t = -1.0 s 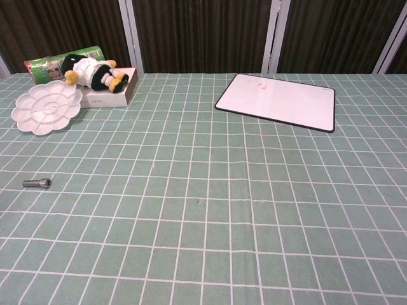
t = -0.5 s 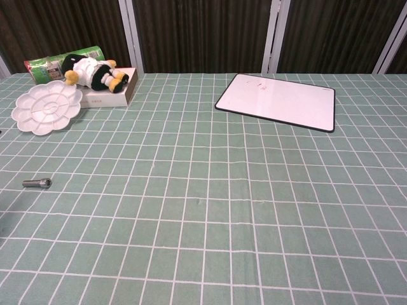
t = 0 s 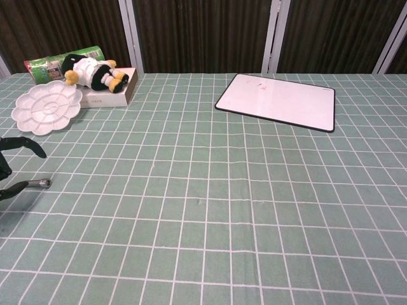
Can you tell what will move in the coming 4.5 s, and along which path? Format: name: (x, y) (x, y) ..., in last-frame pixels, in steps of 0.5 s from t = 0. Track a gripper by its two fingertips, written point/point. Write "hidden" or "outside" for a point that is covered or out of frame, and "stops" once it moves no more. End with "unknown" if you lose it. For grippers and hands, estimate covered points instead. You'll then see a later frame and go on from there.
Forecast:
silver metal bolt: (38, 184) (38, 184) (38, 184) (38, 183) (39, 183) (39, 178) (44, 176) stops
black robot gripper: (45, 157)/(27, 183) (39, 168)/(27, 187) (29, 176)/(19, 190) (31, 177)/(25, 189) (31, 179)/(29, 188) (31, 173)/(29, 180) (39, 166)/(36, 175) (36, 141)/(25, 172) (17, 113)/(1, 167) outside

